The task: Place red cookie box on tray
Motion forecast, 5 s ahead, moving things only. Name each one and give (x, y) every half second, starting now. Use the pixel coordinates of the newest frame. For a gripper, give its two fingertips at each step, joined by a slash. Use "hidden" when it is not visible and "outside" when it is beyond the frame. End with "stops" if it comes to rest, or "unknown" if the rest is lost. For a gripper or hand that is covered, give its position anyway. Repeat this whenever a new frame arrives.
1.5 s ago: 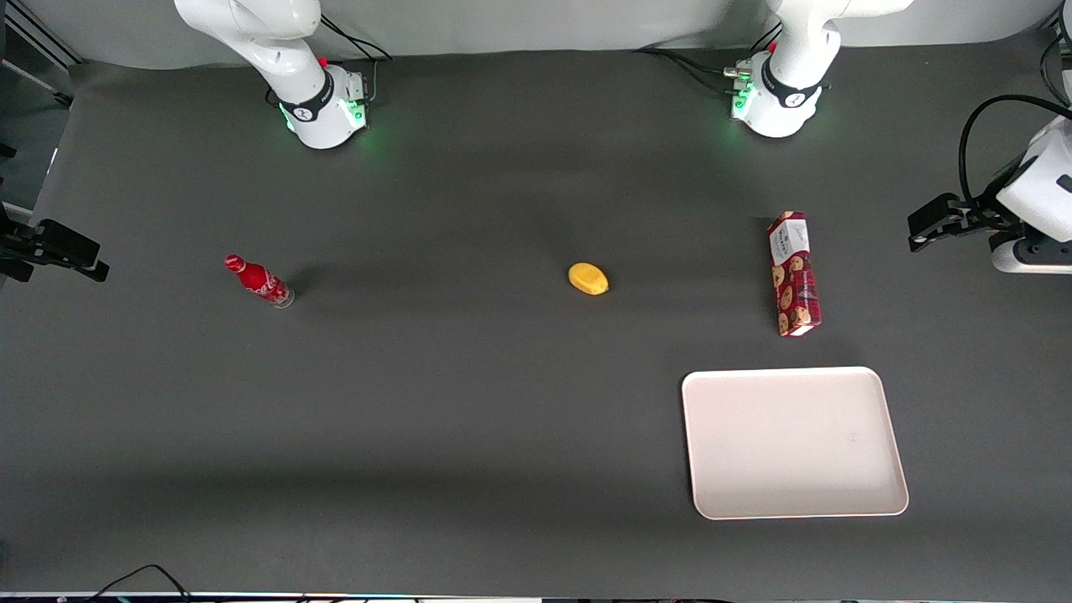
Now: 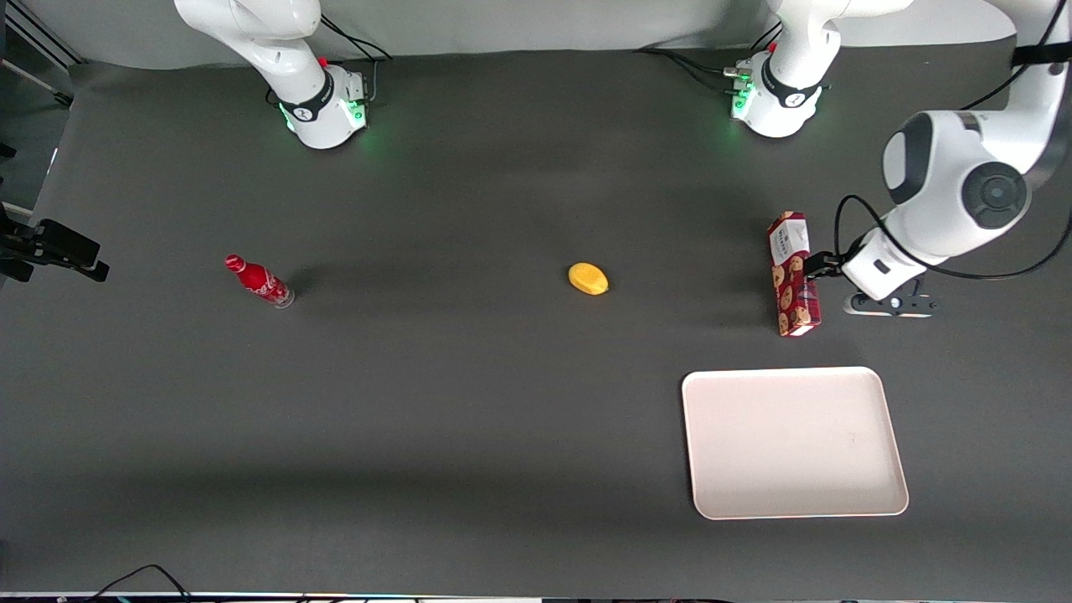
red cookie box: (794, 275) (794, 275) (794, 275) (795, 275) (802, 275) (829, 280) (873, 294) (906, 363) (904, 417) (878, 435) (881, 435)
gripper: (810, 277)/(861, 279) (788, 265)/(834, 267) (776, 268)/(820, 269) (782, 269)/(802, 270) (790, 269)/(795, 269) (818, 274)/(823, 274) (862, 287)/(867, 288) (894, 359)/(900, 359) (893, 413)/(898, 413) (870, 429)/(875, 429) (873, 430)/(892, 429)

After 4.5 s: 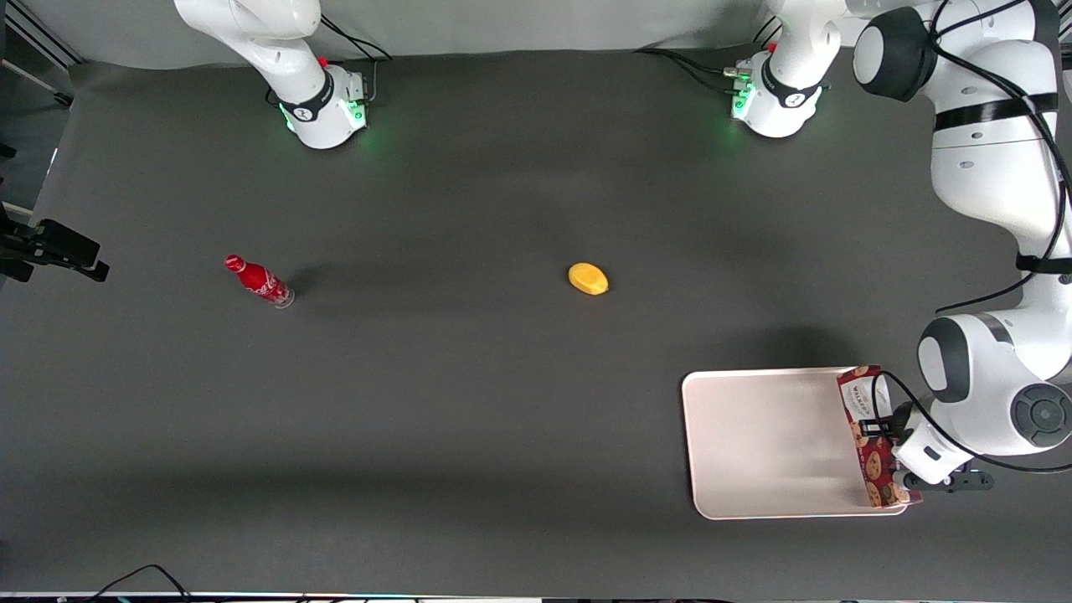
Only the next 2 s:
gripper: (870, 429)/(875, 429) (873, 430)/(892, 429) (886, 435)/(934, 428) (906, 388)/(958, 382) (941, 298)/(1006, 296)

